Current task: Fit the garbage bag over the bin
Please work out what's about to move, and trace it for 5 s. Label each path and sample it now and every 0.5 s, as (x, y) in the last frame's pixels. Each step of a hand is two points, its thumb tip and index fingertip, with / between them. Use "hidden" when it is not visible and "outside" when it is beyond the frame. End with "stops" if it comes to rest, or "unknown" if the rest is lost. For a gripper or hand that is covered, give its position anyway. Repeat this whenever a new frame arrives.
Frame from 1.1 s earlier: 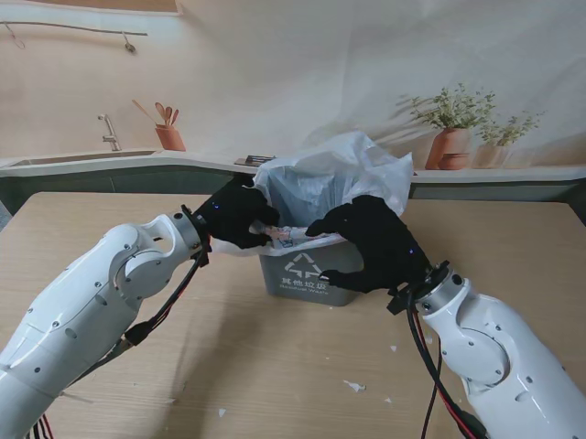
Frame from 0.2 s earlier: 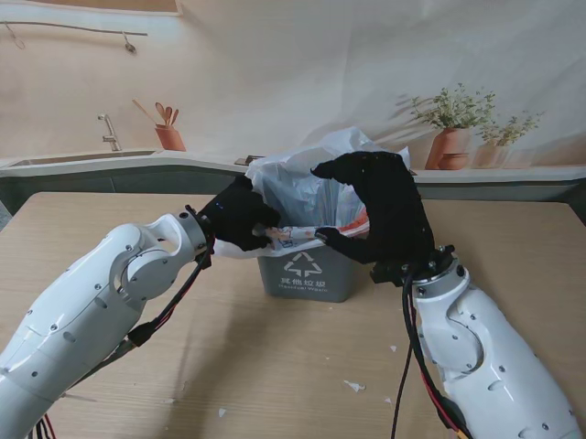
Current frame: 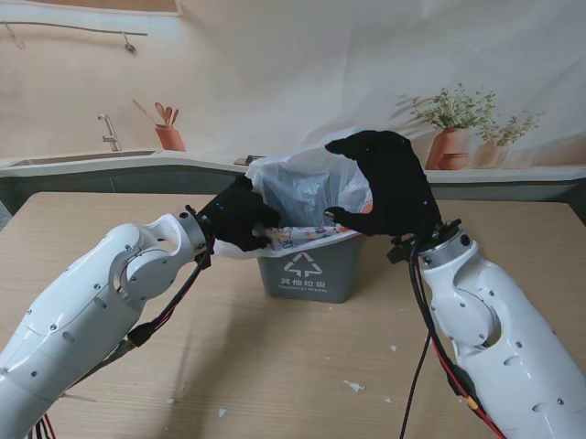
white plastic garbage bag: (318, 194) (317, 197) (317, 198) (313, 204) (311, 208) (311, 208) (312, 206) (314, 205) stops
right hand: (326, 213)/(325, 146) (353, 161)/(357, 147) (379, 166)/(376, 157) (377, 181)/(372, 172) (380, 205)/(376, 190) (384, 223)/(383, 200) (399, 218)/(397, 193) (393, 223)/(388, 191) (353, 259)/(342, 220) (348, 261)/(335, 237) (355, 247)/(347, 238)

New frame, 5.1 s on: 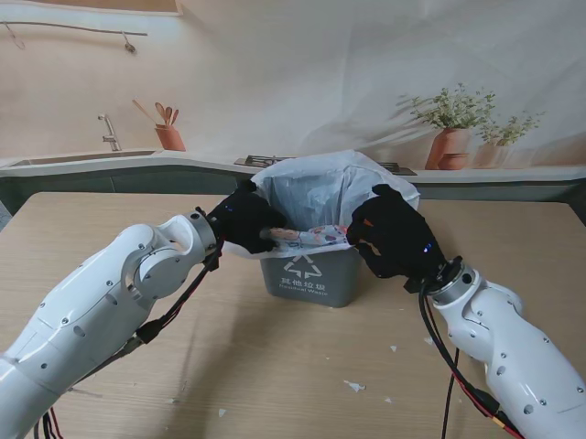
left hand: (275, 245)/(286, 222) (276, 245)/(287, 222) (276, 245)/(287, 222) (276, 245)/(287, 222) (275, 245)/(286, 222) (277, 250)/(284, 221) (281, 246)/(287, 202) (276, 238)/(283, 174) (236, 246)/(229, 177) (220, 271)/(206, 211) (223, 283)/(209, 234)
right hand: (356, 245)/(349, 238) (359, 254)/(351, 247) (365, 259)/(358, 251) (371, 275)/(366, 262) (376, 289)/(371, 266) (383, 278)/(382, 244) (386, 271)/(386, 236) (386, 261)/(385, 221) (375, 250)/(374, 197) (379, 269)/(382, 225) (375, 279)/(381, 243)

